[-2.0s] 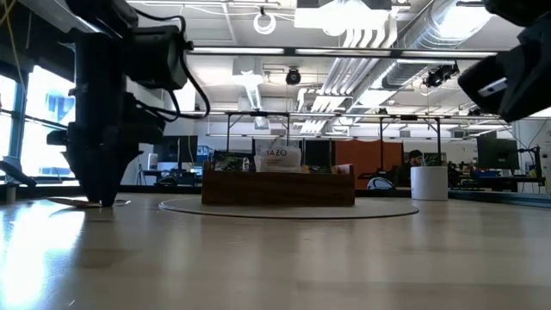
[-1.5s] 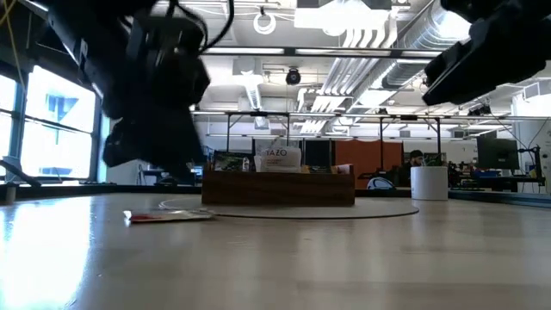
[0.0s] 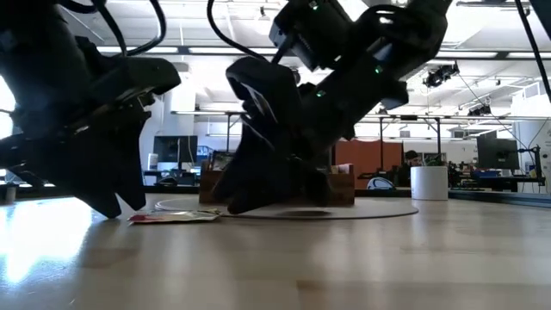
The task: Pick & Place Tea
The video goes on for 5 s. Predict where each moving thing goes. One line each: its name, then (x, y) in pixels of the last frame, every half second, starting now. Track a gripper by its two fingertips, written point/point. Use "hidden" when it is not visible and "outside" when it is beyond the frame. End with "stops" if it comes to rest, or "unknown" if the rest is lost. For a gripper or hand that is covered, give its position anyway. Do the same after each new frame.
red and yellow tea packet: (174, 217) (186, 209) (192, 217) (195, 218) (191, 219) (191, 219) (199, 220) (212, 220) (234, 219) (250, 227) (257, 227)
robot's left gripper: (121, 215)/(144, 207) (171, 209)/(192, 201) (178, 207)/(199, 196) (188, 205)/(209, 192) (119, 179)/(138, 172) (145, 216)/(166, 208) (176, 215)/(197, 200) (181, 209)/(204, 190) (205, 228)/(231, 204) (203, 230)/(228, 206) (209, 227)/(234, 202)
robot's right gripper: (219, 202)/(233, 214) (213, 199)/(226, 213) (225, 177)/(238, 194) (268, 206)/(288, 223) (249, 177)/(270, 200) (237, 208)/(260, 229) (229, 206)/(250, 226) (252, 224)/(275, 244) (295, 258)/(321, 274) (358, 253)/(369, 260) (336, 241)/(354, 254)

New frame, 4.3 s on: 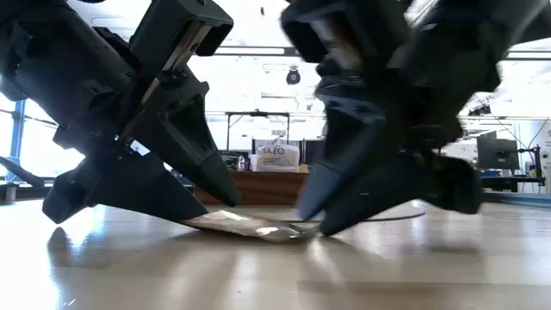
red and yellow tea packet: (247, 226) (254, 227) (268, 223) (279, 220) (284, 220) (295, 217) (325, 203) (346, 139) (315, 152) (317, 162) (318, 172)
robot's left gripper: (202, 231)/(227, 208) (208, 227)/(233, 202) (240, 222)/(268, 195) (244, 221)/(271, 196) (256, 228)/(284, 201) (268, 226)/(282, 213) (300, 200)/(306, 195) (332, 136)/(336, 134) (304, 141)/(305, 142) (311, 146)/(313, 147) (307, 145)/(315, 148)
robot's right gripper: (330, 246)/(347, 257) (338, 242)/(353, 252) (332, 252)/(350, 266) (335, 255)/(351, 268) (338, 256)/(351, 267) (365, 272)/(377, 283) (424, 174)/(425, 187) (506, 107)/(508, 110) (522, 147)/(522, 148) (530, 165)/(530, 166) (525, 163)/(525, 164)

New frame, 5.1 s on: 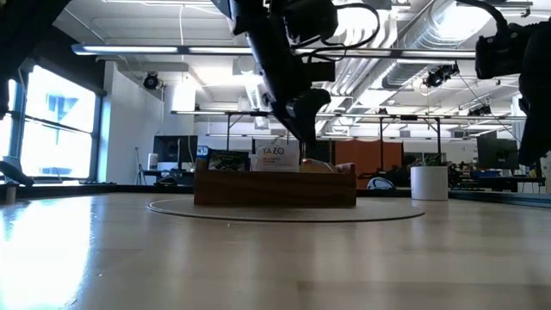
robot's left gripper: (306, 142)/(314, 147) (311, 94)/(321, 94) outside outside outside outside (141, 38)/(148, 27) (137, 67)/(135, 53) (144, 82)/(138, 71) (143, 103)/(138, 92) (143, 104)/(138, 93)
robot's right gripper: (524, 162)/(524, 164) (440, 121)/(441, 122) (344, 105)/(344, 105) (318, 169)/(318, 169) (320, 137)/(320, 137) outside (437, 13)/(437, 13) outside outside (485, 12)/(483, 13) (469, 62)/(469, 62)

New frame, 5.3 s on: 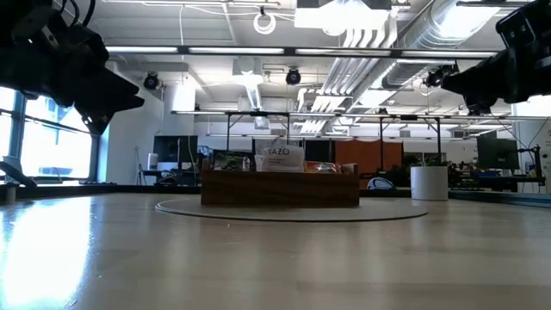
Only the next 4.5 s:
robot's right gripper: (443, 86)/(442, 86) (442, 92)/(442, 92) (437, 94)/(435, 95) stops

